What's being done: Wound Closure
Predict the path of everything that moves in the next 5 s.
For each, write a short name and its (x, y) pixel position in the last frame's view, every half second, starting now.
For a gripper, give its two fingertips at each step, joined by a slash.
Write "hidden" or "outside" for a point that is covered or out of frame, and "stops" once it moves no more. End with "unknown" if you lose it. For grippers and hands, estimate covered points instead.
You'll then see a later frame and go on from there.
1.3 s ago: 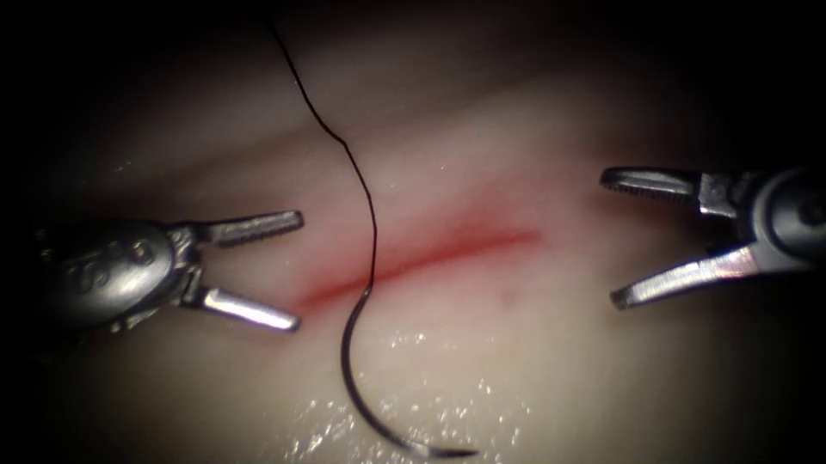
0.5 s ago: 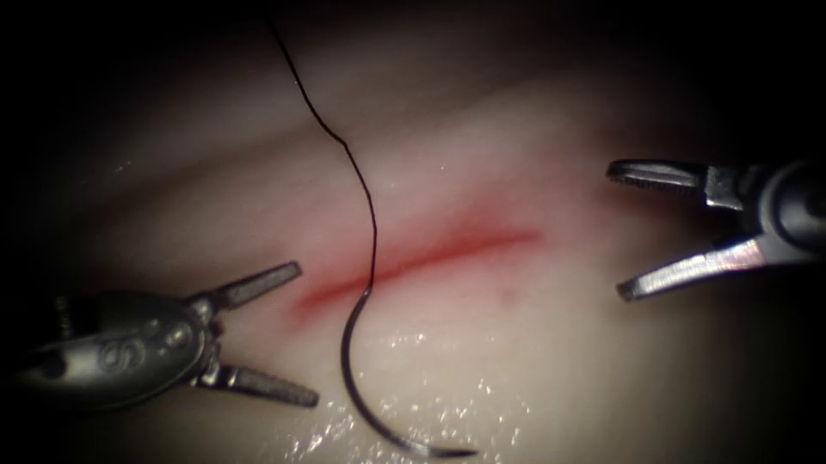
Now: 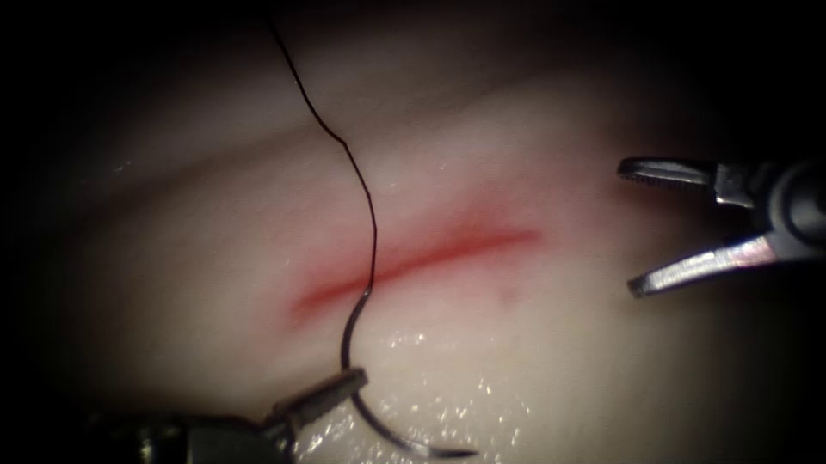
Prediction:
curved suture needle: (377, 397) (370, 387) (364, 376) (357, 366) (373, 318) (388, 269) (386, 260) (385, 261) (369, 280) (399, 269) (410, 259)
black suture thread: (343, 147) (343, 138) (343, 130) (343, 121) (376, 88) (408, 55) (406, 51) (404, 52) (372, 68) (405, 66) (417, 61)
left gripper: (364, 375)/(370, 462) (389, 395)/(392, 462) (415, 415)/(414, 460) (440, 434)/(436, 458) (448, 397)/(442, 422) (457, 360)/(448, 387) (448, 356)/(440, 385) (444, 363)/(435, 393) (423, 386)/(413, 415) (411, 283)/(390, 455) (432, 273)/(412, 414)
right gripper: (618, 169)/(630, 287) (610, 174)/(619, 293) (601, 178)/(608, 298) (592, 183)/(598, 303) (516, 178)/(532, 285) (439, 173)/(466, 268) (366, 180)/(395, 271) (309, 172)/(334, 256) (289, 214)/(301, 259) (332, 206)/(340, 233) (347, 195)/(353, 218)

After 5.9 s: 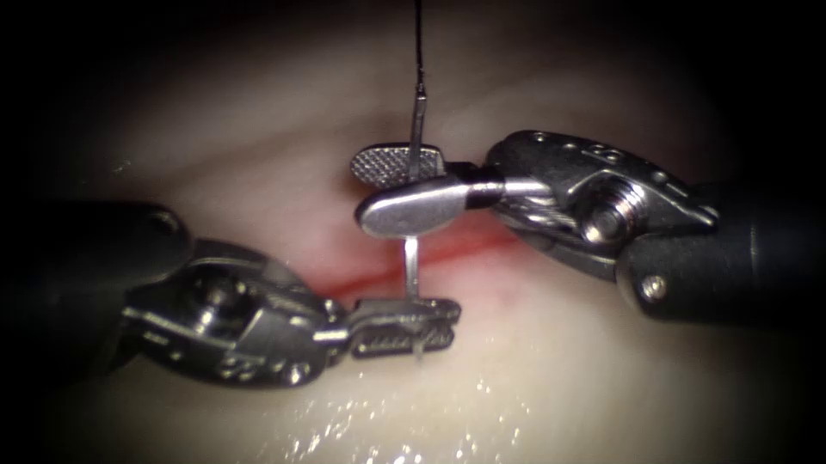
curved suture needle: (414, 227) (415, 218) (415, 210) (414, 211) (411, 211) (409, 214) (408, 217) (414, 230) (431, 232) (421, 205) (378, 190)
black suture thread: (419, 41) (433, 37) (443, 34) (441, 33) (437, 33) (433, 34) (428, 36) (425, 44) (429, 53) (415, 54) (363, 56)
left gripper: (460, 309)/(453, 338) (452, 300)/(445, 328) (445, 293)/(439, 320) (444, 293)/(437, 322) (443, 292)/(436, 322) (443, 295)/(437, 324) (443, 297)/(437, 327) (417, 253)/(419, 354) (335, 235)/(339, 421) (294, 319)/(288, 437) (361, 338)/(363, 370)
right gripper: (351, 164)/(357, 218) (364, 155)/(368, 206) (372, 149)/(375, 197) (362, 154)/(366, 200) (366, 155)/(367, 196) (364, 157)/(366, 188) (361, 160)/(364, 180) (368, 169)/(370, 187) (385, 164)/(386, 187) (375, 132)/(376, 156) (331, 114)/(332, 141)

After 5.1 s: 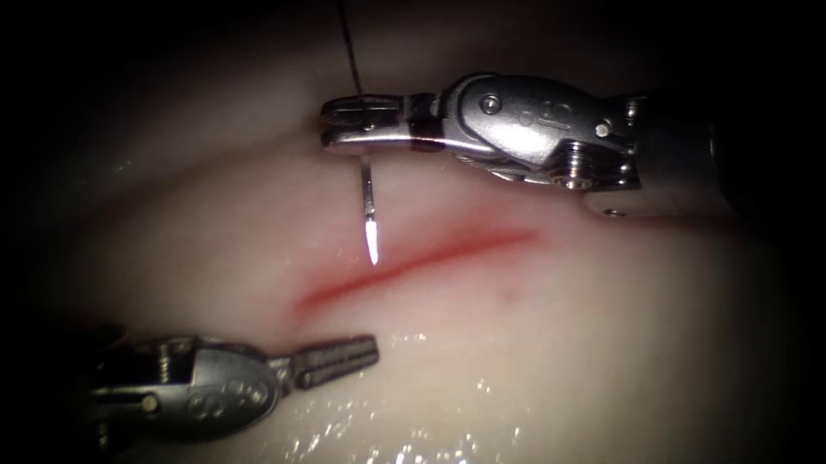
curved suture needle: (369, 187) (361, 182) (348, 200) (334, 202) (320, 204) (325, 208) (340, 243) (352, 283) (355, 290) (357, 289) (348, 264)
black suture thread: (352, 57) (327, 72) (298, 89) (282, 94) (266, 99) (270, 105) (278, 127) (303, 155) (311, 160) (313, 158) (301, 126)
left gripper: (374, 342)/(378, 357) (399, 344)/(401, 358) (399, 349)/(403, 365) (399, 351)/(402, 366) (399, 352)/(401, 367) (396, 352)/(399, 367) (377, 356)/(381, 370) (338, 393)/(342, 409) (353, 388)/(357, 404) (384, 371)/(386, 386) (390, 367)/(393, 383)
right gripper: (323, 111)/(323, 138) (315, 112)/(316, 142) (297, 134)/(297, 165) (281, 136)/(281, 167) (266, 138)/(266, 169) (274, 145)/(276, 175) (289, 189)/(291, 218) (307, 236)/(308, 264) (314, 245)/(314, 274) (317, 246)/(317, 276) (305, 213)/(303, 239)

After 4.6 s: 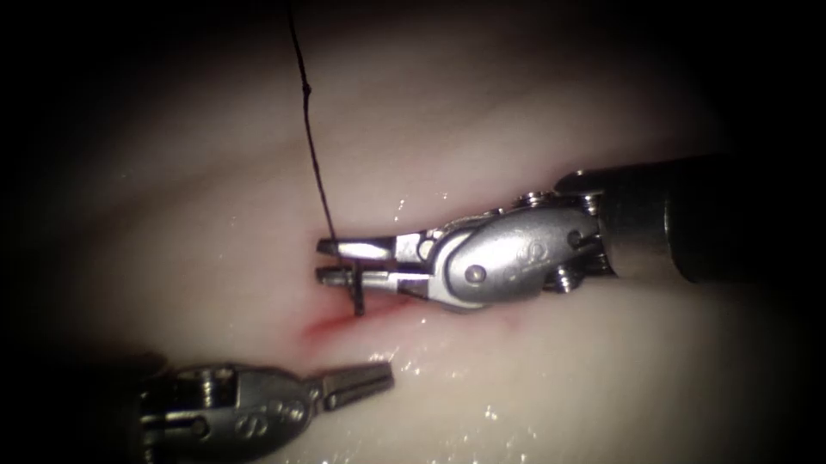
curved suture needle: (357, 289) (345, 258) (333, 234) (329, 226) (332, 237) (347, 259) (350, 267) (345, 264) (344, 260) (345, 252) (345, 241)
black suture thread: (314, 157) (298, 118) (280, 84) (290, 64) (295, 65) (360, 82) (365, 102) (338, 113) (338, 115) (334, 102) (328, 79)
left gripper: (390, 367)/(392, 383) (391, 367)/(393, 383) (391, 368)/(394, 383) (391, 372)/(394, 388) (384, 379)/(387, 395) (372, 380)/(374, 396) (363, 373)/(364, 388) stops
right gripper: (318, 246)/(318, 276) (302, 205)/(300, 230) (286, 175)/(282, 195) (279, 172)/(276, 185) (280, 186)/(278, 195) (293, 226)/(290, 235) (298, 222)/(290, 256) (303, 200)/(310, 270) (306, 176)/(321, 260) (307, 167)/(316, 233) (309, 174)/(312, 208)

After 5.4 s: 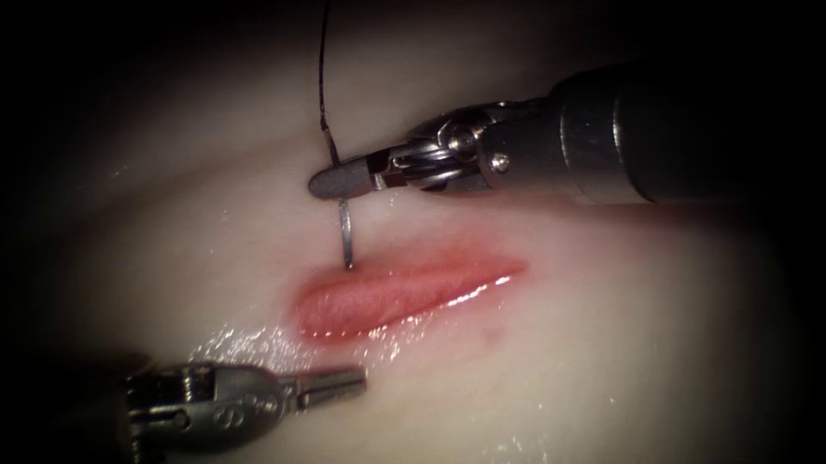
curved suture needle: (346, 232) (344, 275) (346, 298) (354, 291) (361, 285) (347, 273) (351, 295) (377, 345) (367, 325) (343, 262) (313, 167)
black suture thread: (323, 61) (312, 73) (305, 82) (304, 89) (302, 95) (298, 89) (305, 85) (334, 134) (332, 151) (327, 157) (320, 150)
left gripper: (364, 372)/(365, 388) (360, 377)/(362, 393) (365, 369)/(368, 392) (384, 342)/(386, 383) (403, 315)/(405, 373) (405, 320)/(409, 343) (396, 343)/(403, 369) (417, 382)/(418, 406) (393, 356)/(394, 387) (375, 296)/(377, 333) (372, 221)/(377, 259)
right gripper: (311, 179)/(310, 188) (307, 233)/(305, 242) (318, 251)/(314, 263) (353, 213)/(346, 236) (387, 176)/(377, 208) (401, 169)/(392, 201) (409, 161)/(398, 200) (401, 184)/(395, 228) (412, 196)/(409, 222) (418, 203)/(416, 218) (417, 197)/(417, 218)

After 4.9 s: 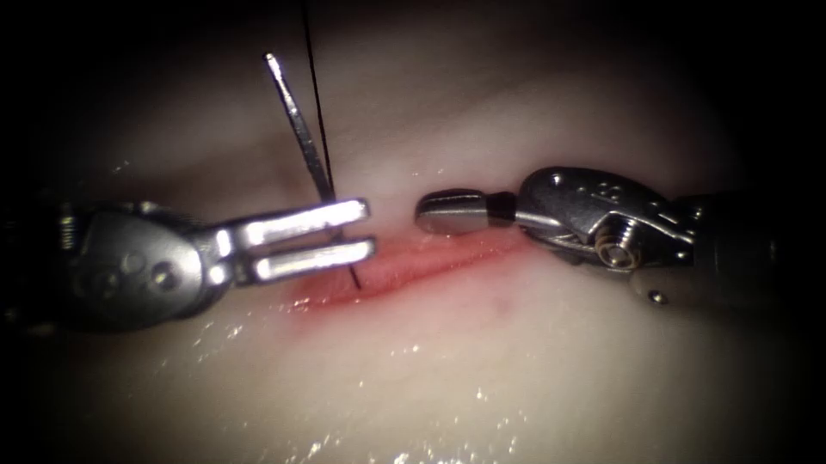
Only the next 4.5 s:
curved suture needle: (307, 160) (334, 196) (369, 246) (378, 250) (386, 251) (386, 252) (388, 254) (399, 255) (409, 256) (409, 266)
black suture thread: (320, 148) (320, 159) (323, 166) (327, 166) (332, 164) (332, 166) (330, 167) (333, 165) (336, 164) (341, 174)
left gripper: (368, 208)/(373, 247) (387, 275)/(391, 305) (418, 327)/(421, 352) (430, 335)/(431, 360) (439, 338)/(440, 363) (442, 338)/(442, 365) (430, 336)/(430, 362) (402, 329)/(403, 351) (375, 322)/(376, 340) (379, 319)/(380, 335)
right gripper: (417, 204)/(416, 219) (419, 169)/(422, 214) (381, 179)/(391, 217) (361, 206)/(376, 240) (355, 217)/(367, 250) (345, 225)/(350, 247) (342, 226)/(342, 239) (351, 213)/(352, 229) (360, 201)/(362, 220) (357, 204)/(358, 225)

